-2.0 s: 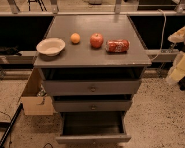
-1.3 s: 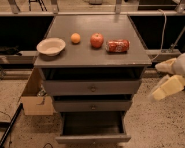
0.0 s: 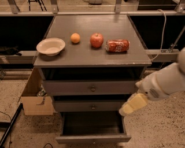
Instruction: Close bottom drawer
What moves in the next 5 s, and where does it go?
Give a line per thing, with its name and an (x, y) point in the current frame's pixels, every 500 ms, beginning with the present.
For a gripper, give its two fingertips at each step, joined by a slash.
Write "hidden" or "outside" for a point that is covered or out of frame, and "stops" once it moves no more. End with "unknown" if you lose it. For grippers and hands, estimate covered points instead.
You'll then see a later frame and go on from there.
robot gripper with yellow fingers: (136, 84)/(121, 113) (128, 87)/(114, 112) (127, 91)/(113, 112) (129, 95)/(114, 113) (128, 99)/(114, 115) (125, 102)/(114, 118) (122, 101)/(115, 119) (119, 99)/(115, 119) (117, 100)/(112, 119) (116, 108)/(110, 125) (118, 114)/(113, 132)

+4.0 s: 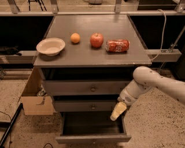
robot gripper with yellow fingers: (117, 100)/(112, 119) (116, 108)/(110, 125) (118, 114)/(113, 132) (122, 121)/(118, 140) (127, 127)/(123, 147) (123, 128)/(118, 147) (119, 129)/(114, 147) (116, 138)/(112, 147) (119, 142)/(114, 147) (117, 143)/(112, 147) (116, 145)/(110, 147)

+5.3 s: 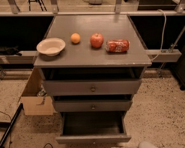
robot gripper with yellow fingers: (115, 147)/(110, 147) (111, 147)/(106, 147) (110, 145)/(105, 147) (110, 144)/(103, 147) (110, 142)/(102, 147) (112, 142)/(102, 147) (112, 138)/(101, 147) (109, 136)/(99, 147) (108, 137)/(98, 147) (105, 140)/(99, 147) (100, 145)/(101, 147)

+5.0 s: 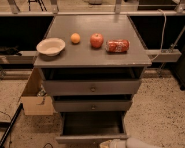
gray drawer with round knob: (93, 128) (93, 128) (93, 128) (93, 128) (93, 128) (93, 127) (93, 126) (93, 125) (93, 124) (93, 122) (93, 119)
robot gripper with yellow fingers: (100, 145)/(101, 147) (99, 144)/(100, 147) (99, 142)/(100, 147) (99, 142)/(100, 147) (98, 142)/(101, 147) (98, 141)/(100, 146) (98, 139)/(102, 145) (100, 137)/(98, 145) (101, 136)/(95, 144) (101, 132)/(95, 140) (96, 125)/(99, 129)

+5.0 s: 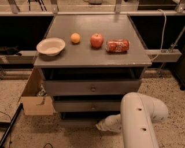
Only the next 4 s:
robot gripper with yellow fingers: (96, 125)/(99, 129) (96, 123)/(99, 128) (96, 123)/(99, 128) (96, 123)/(99, 128) (96, 123)/(99, 128) (96, 123)/(99, 128) (95, 121)/(98, 125) (96, 120)/(93, 126) (97, 119)/(88, 127)

